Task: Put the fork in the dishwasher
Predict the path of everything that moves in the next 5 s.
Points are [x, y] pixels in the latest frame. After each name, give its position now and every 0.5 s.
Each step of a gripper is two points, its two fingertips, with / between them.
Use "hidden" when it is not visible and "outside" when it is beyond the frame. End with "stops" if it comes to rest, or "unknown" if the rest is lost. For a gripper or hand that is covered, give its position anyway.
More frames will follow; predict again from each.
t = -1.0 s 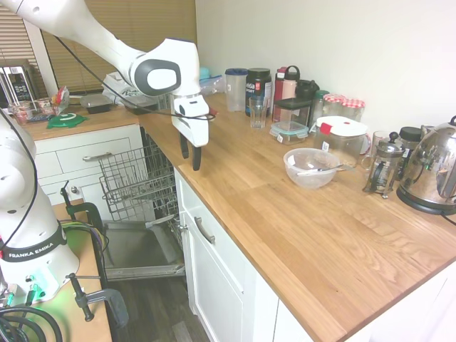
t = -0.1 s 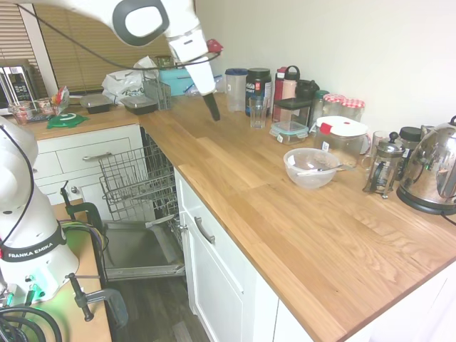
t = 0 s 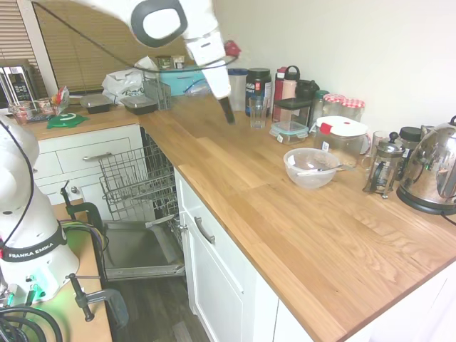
white-handled metal fork: [325, 170] [325, 170] [325, 170] [325, 170] [325, 170] [325, 170] [325, 170] [327, 166] [324, 153] [273, 134] [223, 115]
robot gripper: [229, 120]/[232, 124] [280, 137]/[283, 143] [308, 152]/[311, 159] [308, 161]/[310, 168] [308, 168]/[311, 177] [313, 170]/[315, 179] [316, 171]/[318, 178] [318, 170]/[319, 173] [318, 159]/[319, 161] [270, 139]/[271, 141] [221, 118]/[223, 120]

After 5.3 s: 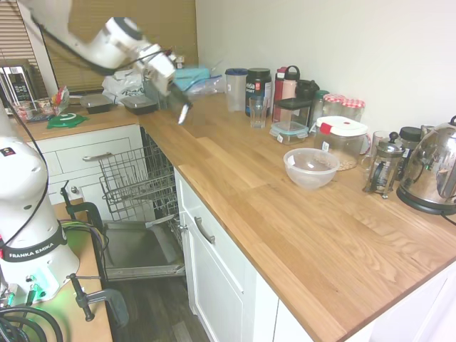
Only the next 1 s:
white-handled metal fork: [190, 103] [136, 138] [134, 156]
robot gripper: [189, 105]/[191, 107] [136, 143]/[138, 145] [135, 161]/[137, 163]

